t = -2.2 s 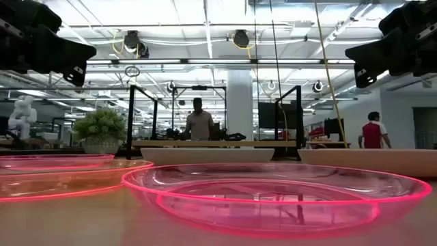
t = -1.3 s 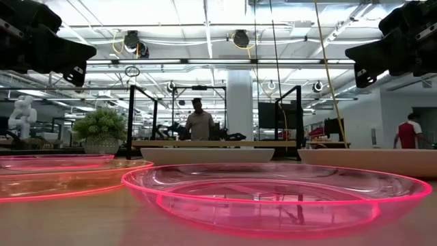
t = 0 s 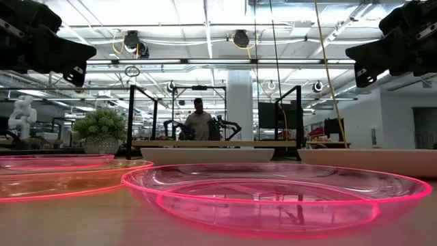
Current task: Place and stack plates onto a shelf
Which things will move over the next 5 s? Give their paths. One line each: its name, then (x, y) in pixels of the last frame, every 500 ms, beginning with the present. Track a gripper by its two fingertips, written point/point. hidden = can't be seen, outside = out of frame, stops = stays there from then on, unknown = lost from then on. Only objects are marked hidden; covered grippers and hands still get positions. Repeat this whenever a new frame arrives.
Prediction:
robot's left gripper: (94, 51)/(94, 51) (94, 51)/(94, 51) (94, 51)/(94, 51) (94, 49)/(94, 49) (95, 40)/(94, 40) outside outside outside outside outside outside
robot's right gripper: (347, 62)/(347, 62) (349, 55)/(349, 55) outside outside outside outside (309, 6)/(309, 6) (346, 54)/(346, 54) (436, 118)/(436, 118) outside (427, 122)/outside

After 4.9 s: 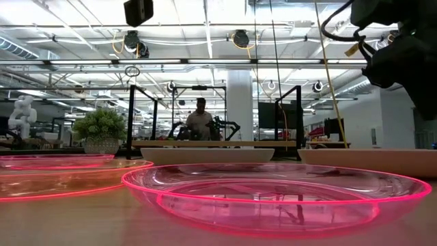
opaque pink plate: (380, 163) (380, 163) (380, 160) (376, 162) (347, 110) (313, 69) (278, 29) (265, 24) (262, 27) (246, 22) (245, 24)
robot's left gripper: outside outside outside outside (172, 8)/outside (177, 15)/(179, 8) outside outside (189, 9)/outside (200, 19)/(213, 6) (204, 27)/(215, 18)
robot's right gripper: (432, 117)/outside (432, 152)/outside outside (430, 165)/(431, 166) (388, 127)/(388, 127) (339, 63)/(339, 63) (309, 32)/(309, 32) (298, 34)/(298, 34) (296, 35)/(296, 35) (275, 27)/(275, 27) (275, 30)/(275, 30)

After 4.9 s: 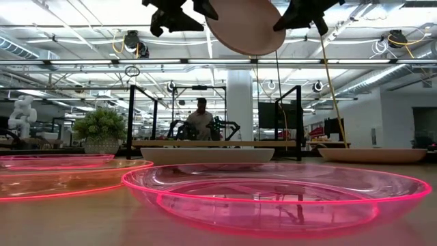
opaque pink plate: (245, 24) (243, 27) (243, 28) (239, 37) (229, 51) (226, 46) (217, 42) (220, 43) (214, 70) (206, 85) (194, 112)
robot's left gripper: (204, 27)/(217, 17) (206, 26)/(207, 25) (206, 28)/(207, 27) (200, 46)/(200, 46) (193, 58)/(193, 58) (192, 54)/(193, 53) (184, 46)/(184, 46) (190, 51)/(191, 50) (185, 74)/(186, 74) (166, 95)/(167, 94) (160, 122)/(161, 122)
robot's right gripper: (275, 29)/(275, 29) (275, 30)/(275, 30) (272, 26)/(278, 33) (272, 25)/(282, 41) (287, 25)/(295, 42) (299, 19)/(304, 35) (301, 15)/(306, 32) (303, 13)/(309, 33) (301, 12)/(310, 35) (298, 15)/(307, 37) (295, 17)/(305, 38)

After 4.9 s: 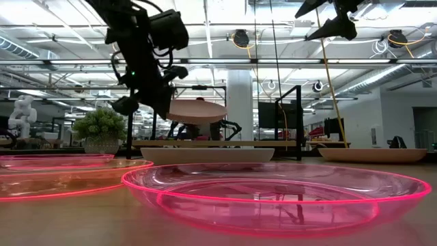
opaque pink plate: (195, 111) (190, 115) (188, 111) (183, 124) (184, 129) (187, 131) (190, 134) stops
robot's left gripper: (165, 119)/(166, 118) (160, 122)/(161, 121) (160, 120)/(160, 119) (158, 122)/(161, 119) (158, 123)/(163, 120) (160, 122)/(165, 118) (169, 124)/(183, 112) (205, 98)/(216, 85) (225, 62)/(229, 57) (242, 109)/(247, 106) (231, 126)/(236, 125)

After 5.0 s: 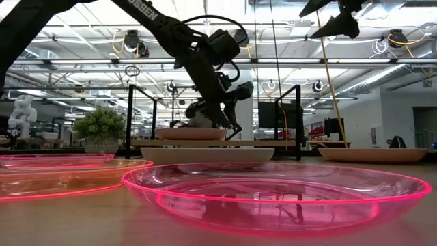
opaque pink plate: (190, 134) (185, 134) (181, 134) stops
robot's left gripper: (231, 126)/(236, 125) (222, 129)/(227, 128) (232, 91)/(236, 89) (197, 43)/(201, 39) (161, 65)/(164, 62) (132, 86)/(133, 82) (119, 106)/(121, 105) (130, 103)/(132, 103) (133, 103)/(135, 102) (134, 88)/(137, 86) (132, 58)/(135, 52)
robot's right gripper: (299, 18)/(309, 38) (300, 18)/(309, 38) (292, 41)/(299, 52) (289, 71)/(289, 71) (293, 83)/(293, 83) (294, 86)/(294, 86) (300, 94)/(300, 94) (299, 95)/(299, 95) (300, 89)/(300, 89) (318, 63)/(318, 64) (373, 36)/(373, 37)

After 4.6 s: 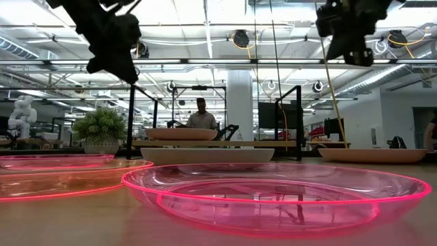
robot's left gripper: (134, 83)/(137, 79) (131, 46)/(134, 38) (122, 16)/(125, 5) (122, 30)/(125, 19) (142, 27)/(145, 15) (141, 25)/(144, 13) (140, 26)/(143, 13) (140, 26)/(143, 13) (142, 27)/(145, 15) (142, 27)/(145, 15) (146, 32)/(149, 21)
robot's right gripper: (328, 58)/(328, 58) (384, 30)/(384, 33) outside outside outside outside outside outside outside outside outside

